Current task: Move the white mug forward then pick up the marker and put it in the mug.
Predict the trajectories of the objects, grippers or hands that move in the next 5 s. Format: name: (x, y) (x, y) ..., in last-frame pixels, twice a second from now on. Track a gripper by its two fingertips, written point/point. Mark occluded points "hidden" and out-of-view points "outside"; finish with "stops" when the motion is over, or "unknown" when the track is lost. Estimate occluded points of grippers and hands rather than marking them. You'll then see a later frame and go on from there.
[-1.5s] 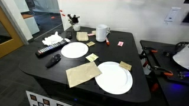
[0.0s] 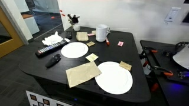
gripper: outside outside (114, 0)/(119, 5) (109, 9)/(114, 14) (106, 18)/(111, 23) (108, 21)/(112, 26) (108, 22)/(112, 27) (106, 25)/(111, 30) (103, 26)/(107, 32) (103, 30)/(105, 34) (103, 33)/(103, 34)

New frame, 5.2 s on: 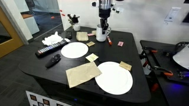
white mug: (102, 33) (102, 35) (101, 36) (102, 38) (104, 40) (105, 43) (105, 44) stops
red and white marker: (109, 40) (112, 40) (115, 40) (114, 40) (113, 40) (113, 40) (113, 40) stops
gripper: (103, 33)/(103, 34) (102, 34)/(103, 34) (102, 36)/(103, 37) (105, 37)/(106, 38) (107, 40)/(108, 41) (107, 43)/(108, 43) (108, 45)/(109, 46) (105, 41)/(111, 46) (103, 32)/(111, 39) (103, 22)/(111, 29) (107, 10)/(114, 17)

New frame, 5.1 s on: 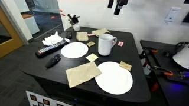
gripper: (109, 8)/(116, 14) (121, 5)/(121, 10) (128, 8)/(123, 11) (131, 11)/(121, 11) (124, 19)/(113, 18) (122, 25)/(111, 25) (121, 31)/(110, 31) (119, 35)/(108, 36) (118, 38)/(108, 39) (115, 40)/(109, 40) (112, 40)/(110, 40)

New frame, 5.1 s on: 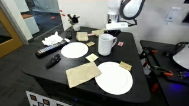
red and white marker: hidden hidden (109, 23) (111, 12) hidden hidden hidden hidden (107, 0) (103, 2) (98, 3)
gripper: (112, 40)/(110, 40) (109, 35)/(107, 35) (109, 23)/(107, 23) (111, 10)/(109, 10) outside outside outside outside outside (100, 3)/(100, 2) (96, 3)/(96, 3)

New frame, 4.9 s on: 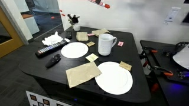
red and white marker: (99, 3) (96, 3) (96, 4) (97, 5) (99, 7) (102, 10) (104, 15) (106, 21) (107, 27) (107, 33) (106, 38)
gripper: (97, 4)/(97, 3) (92, 3)/(93, 2) (89, 1)/(91, 0) (92, 2)/(95, 2) (96, 3)/(99, 3) (100, 8)/(104, 9) (103, 15)/(107, 16) (104, 23)/(108, 24) (105, 29)/(109, 30) (106, 33)/(110, 34) (102, 33)/(114, 34)

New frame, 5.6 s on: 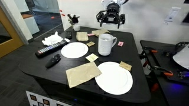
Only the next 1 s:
gripper: (102, 26)/(118, 28) (104, 9)/(122, 12) outside

